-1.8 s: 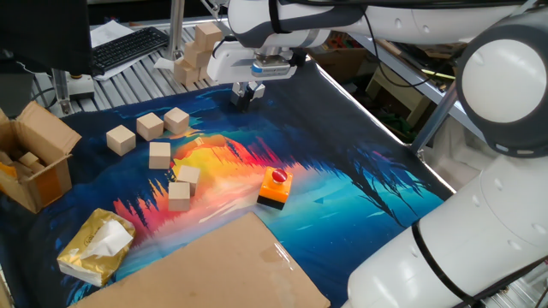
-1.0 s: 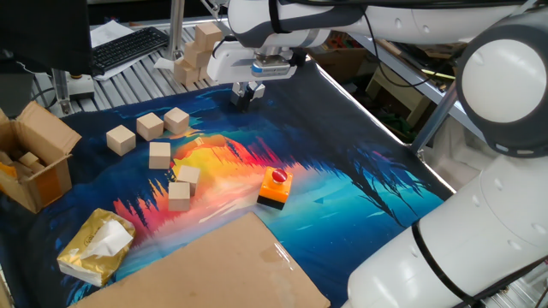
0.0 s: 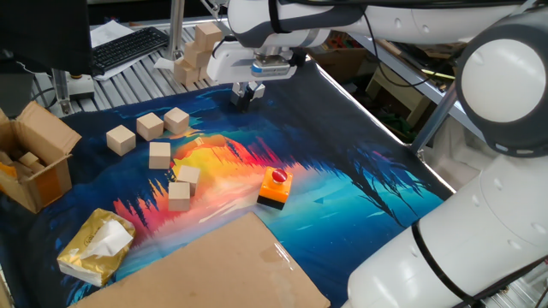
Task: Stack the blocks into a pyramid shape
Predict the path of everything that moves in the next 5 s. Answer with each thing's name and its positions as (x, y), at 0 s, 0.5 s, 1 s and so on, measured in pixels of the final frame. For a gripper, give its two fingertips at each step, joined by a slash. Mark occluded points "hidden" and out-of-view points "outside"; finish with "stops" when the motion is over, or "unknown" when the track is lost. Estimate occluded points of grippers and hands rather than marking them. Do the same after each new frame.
gripper: (242, 111)/(242, 111) (240, 114)/(240, 114) (238, 116)/(238, 116) (225, 130)/(225, 130) (223, 131)/(223, 131) (220, 131)/(220, 131) (220, 132)/(220, 132) (220, 133)/(220, 133) (209, 140)/(209, 140) (192, 153)/(192, 153) (189, 160)/(189, 160)

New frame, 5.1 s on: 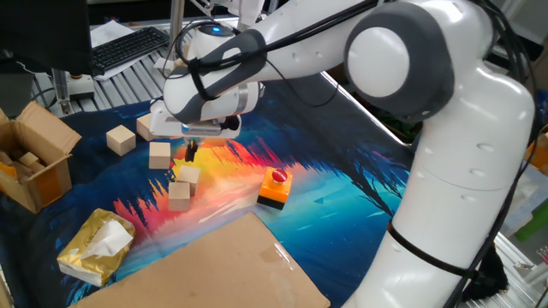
gripper: (189, 160)/(189, 160) (188, 161)/(188, 161) (187, 161)/(187, 161) (187, 162)/(187, 162) (188, 163)/(188, 163) (190, 169)/(190, 169) (191, 169)/(191, 169) (190, 169)/(190, 169) (190, 169)/(190, 169) (190, 169)/(190, 169) (203, 176)/(169, 173)

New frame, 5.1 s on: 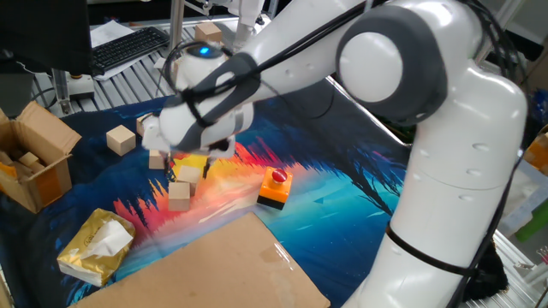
wooden cube: (188, 181) (188, 181) (188, 181) (188, 181) (187, 180) (186, 180) (186, 179) (190, 173) (200, 162) (209, 157) (214, 155)
gripper: (201, 178)/(168, 175) (200, 182)/(166, 179) (201, 182)/(168, 179) (203, 181)/(169, 179) (203, 180)/(169, 178) (203, 180)/(169, 178) (203, 180)/(169, 178) (196, 176)/(178, 176) (203, 163)/(186, 164) (216, 155)/(201, 158) (221, 152)/(206, 156)

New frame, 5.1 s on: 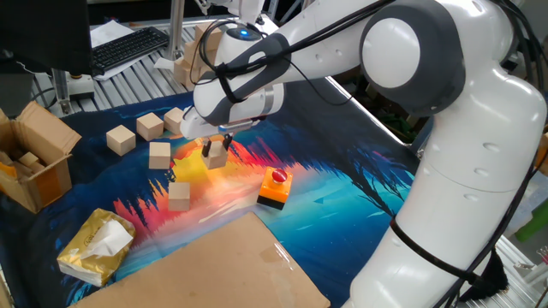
wooden cube: (215, 155) (216, 154) (216, 154) (218, 154) (230, 152) (242, 151) stops
gripper: (222, 152)/(207, 156) (223, 150)/(209, 154) (223, 151)/(208, 154) (225, 151)/(209, 154) (238, 148)/(224, 152) (249, 147)/(236, 151) stops

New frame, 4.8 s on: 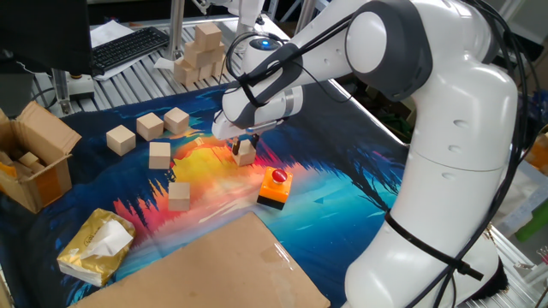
gripper: (250, 150)/(237, 154) (250, 150)/(237, 154) (250, 150)/(237, 154) (257, 144)/(232, 152) (257, 136)/(230, 144) (250, 139)/(221, 146) (242, 149)/(211, 154) (228, 162)/(195, 166) (222, 172)/(187, 173) stops

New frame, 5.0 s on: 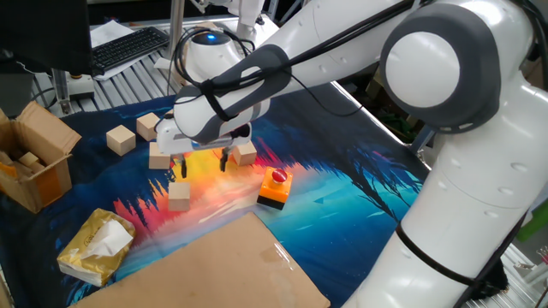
wooden cube: (179, 197) (179, 197) (179, 197) (179, 197) (179, 197) (179, 197) (179, 197) (179, 197) (179, 197) (179, 197) (188, 186)
gripper: (220, 171)/(186, 177) (207, 183)/(171, 186) (204, 190)/(168, 192) (201, 193)/(166, 194) (200, 195)/(165, 195) (198, 198)/(163, 198) (198, 197)/(163, 197) (197, 196)/(162, 196) (197, 196)/(162, 196) (197, 196)/(162, 196) (190, 195)/(172, 195)

